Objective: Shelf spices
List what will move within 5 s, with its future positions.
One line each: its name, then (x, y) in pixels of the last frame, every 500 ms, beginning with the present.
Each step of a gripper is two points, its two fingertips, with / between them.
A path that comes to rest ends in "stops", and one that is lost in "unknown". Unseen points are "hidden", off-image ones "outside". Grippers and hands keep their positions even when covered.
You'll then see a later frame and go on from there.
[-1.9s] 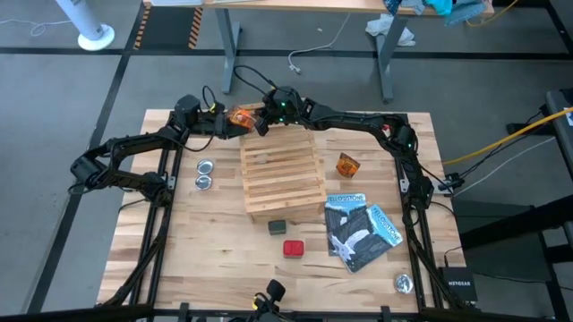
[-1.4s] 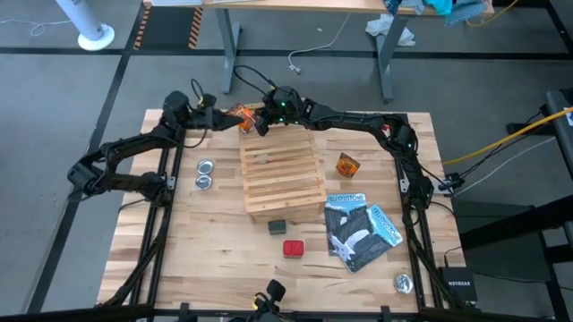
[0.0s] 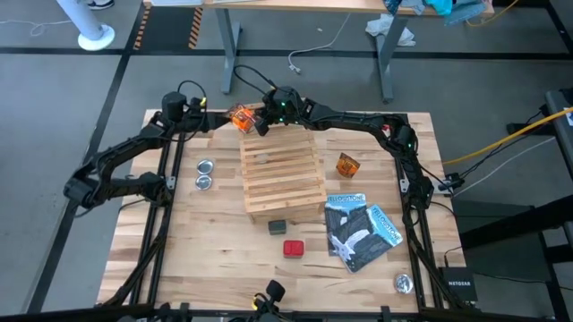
orange spice jar: (243, 118) (243, 118) (244, 118) (243, 117) (240, 110) (222, 119) (200, 145) (195, 164) (198, 171) (184, 170) (184, 184)
robot's left gripper: (227, 121)/(231, 120) (233, 119)/(237, 118) (234, 118)/(237, 117) (235, 117)/(235, 117) (233, 107)/(233, 107) (217, 115)/(217, 115) (189, 143)/(189, 143) (187, 162)/(187, 162) (189, 169)/(189, 169) (175, 169)/(175, 169) (177, 182)/(177, 182)

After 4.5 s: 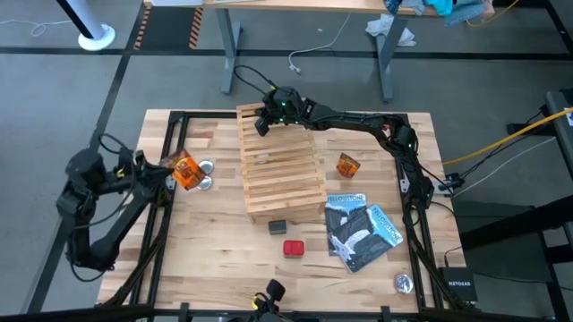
orange spice jar: (184, 170) (184, 184) (184, 180) (184, 177) (190, 178) (195, 185) (198, 190) (200, 202) (208, 208) (226, 215) (234, 226)
robot's left gripper: (175, 169)/(175, 169) (177, 182)/(177, 182) (175, 179)/(175, 179) (175, 177)/(175, 177) (179, 175)/(179, 175) (187, 188)/(187, 188) (190, 185)/(190, 185) (194, 195)/(194, 195) (203, 201)/(203, 201) (221, 208)/(221, 208) (229, 222)/(229, 222)
robot's right gripper: (255, 114)/(256, 113) (255, 114)/(256, 113) (255, 114)/(256, 113) (254, 114)/(255, 113) (254, 113)/(255, 112) (254, 113)/(255, 112) (253, 114)/(254, 113) (253, 114)/(254, 112) (253, 113)/(254, 112) (251, 116)/(252, 115) (244, 133)/(244, 132)

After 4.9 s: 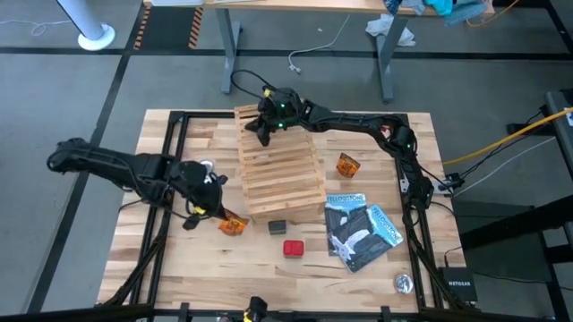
orange spice jar: (233, 224) (238, 236) (244, 241) (251, 238) (257, 243) (260, 246) (260, 239) (260, 229) (260, 224) hidden hidden
robot's left gripper: (228, 219)/(228, 219) (235, 235)/(235, 235) (241, 244)/(241, 244) (253, 233)/(253, 233) (255, 239)/(255, 239) (256, 239)/(256, 240) (256, 232)/(256, 232) (255, 228)/(255, 228) (254, 233)/(254, 234) (255, 238)/(255, 239) (254, 240)/(254, 243)
robot's right gripper: (245, 129)/(245, 128) (242, 138)/(242, 137) stops

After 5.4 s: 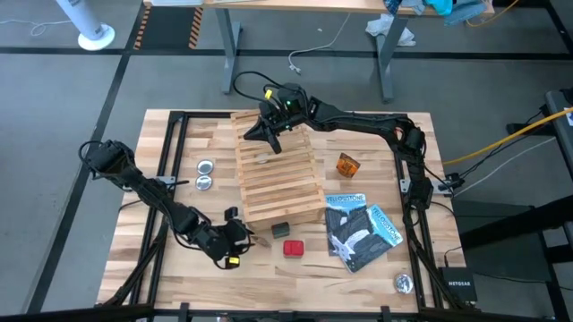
slatted wooden crate: (278, 167) (278, 167) (278, 167) (278, 167) (278, 167) (278, 167) (278, 167) (277, 167) (273, 163) (266, 157) (262, 155)
robot's left gripper: (255, 235)/(255, 244) (255, 234)/(256, 245) (251, 233)/(252, 243) (242, 238)/(242, 248) (225, 213)/(227, 222) (228, 203)/(230, 214) stops
robot's right gripper: (245, 138)/(244, 137) (245, 138)/(244, 137) (246, 141)/(245, 140) (253, 135)/(253, 133) (273, 160)/(272, 159) (284, 180)/(284, 177) (293, 188)/(293, 186) (292, 195)/(293, 193) (287, 195)/(288, 193) (277, 183)/(278, 181) (271, 181)/(272, 179)

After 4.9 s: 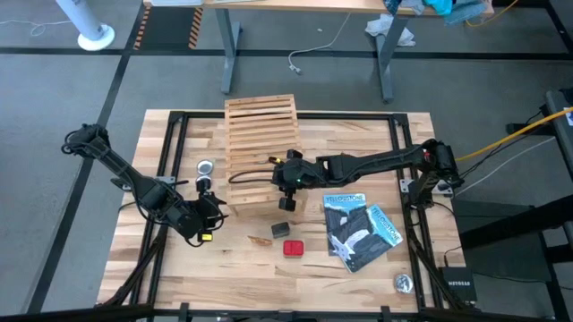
robot's left gripper: (229, 204)/(229, 215) (228, 207)/(228, 217) (226, 208)/(225, 219) (228, 208)/(227, 220) (234, 212)/(234, 223) (230, 202)/(232, 213) (231, 196)/(233, 206) (230, 200)/(232, 210) (230, 215)/(230, 227) (210, 213)/(210, 225) (202, 210)/(202, 222)
robot's right gripper: (273, 181)/(273, 179) (261, 181)/(261, 179) (256, 179)/(257, 177) (254, 171)/(254, 169) (254, 172)/(254, 170) (253, 178)/(254, 176) (253, 184)/(253, 182) (252, 183)/(252, 181) (263, 183)/(263, 181) (303, 183)/(303, 181) (344, 172)/(344, 170)

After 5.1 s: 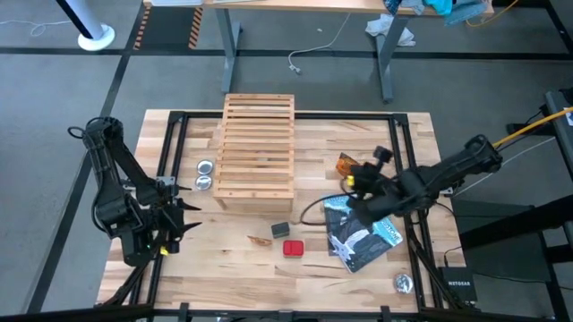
robot's right gripper: (350, 168)/(351, 166) (359, 174)/(360, 172) (364, 167)/(365, 166) (361, 164)/(362, 163) (362, 159)/(364, 158) (362, 161)/(366, 159) (356, 169)/(369, 161) (351, 172)/(365, 164) (345, 169)/(359, 161) (346, 165)/(352, 162) (346, 161)/(346, 161)

